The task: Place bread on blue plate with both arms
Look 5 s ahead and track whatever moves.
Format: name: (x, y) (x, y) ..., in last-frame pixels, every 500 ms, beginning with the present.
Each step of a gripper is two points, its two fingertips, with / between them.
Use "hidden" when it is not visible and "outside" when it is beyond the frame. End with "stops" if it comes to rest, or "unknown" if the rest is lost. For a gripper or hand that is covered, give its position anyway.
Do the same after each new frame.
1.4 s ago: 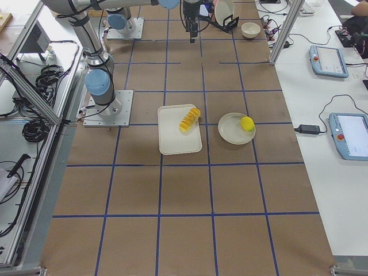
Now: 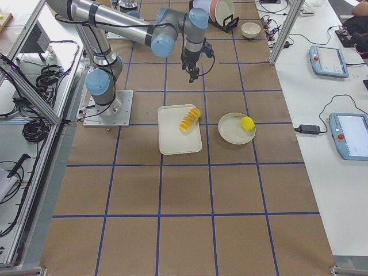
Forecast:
yellow ridged bread: (190, 120) (190, 120) (190, 120) (190, 120) (190, 120) (190, 115) (190, 98) (189, 77) (188, 56) (185, 54) (184, 55)
blue plate: (201, 7) (201, 7) (201, 7) (201, 7) (201, 7) (201, 7) hidden hidden hidden hidden (199, 24)
black two-finger gripper: (191, 82)/(190, 78) (192, 96)/(190, 91) (192, 109)/(189, 104) (193, 122)/(188, 116) (192, 124)/(187, 119) (191, 119)/(188, 114) (190, 101)/(187, 96) (188, 79)/(187, 75) (186, 58)/(186, 53) (184, 56)/(184, 52) (183, 57)/(183, 52)

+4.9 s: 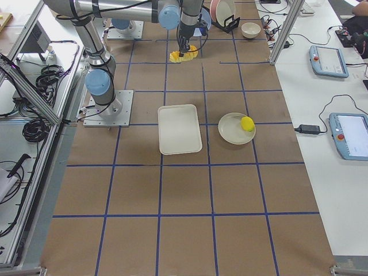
yellow ridged bread: (183, 55) (189, 55) (194, 55) (199, 55) (204, 55) (207, 55) (205, 57) stops
blue plate: (199, 22) (199, 35) (199, 49) (200, 60) stops
black two-finger gripper: (182, 57)/(182, 52) (187, 57)/(187, 52) (192, 57)/(192, 52) (197, 57)/(197, 52) (203, 57)/(203, 52) (207, 57)/(207, 52) (209, 56)/(209, 51) (211, 58)/(210, 53) (206, 64)/(206, 59) (190, 64)/(191, 59) (186, 61)/(186, 56)

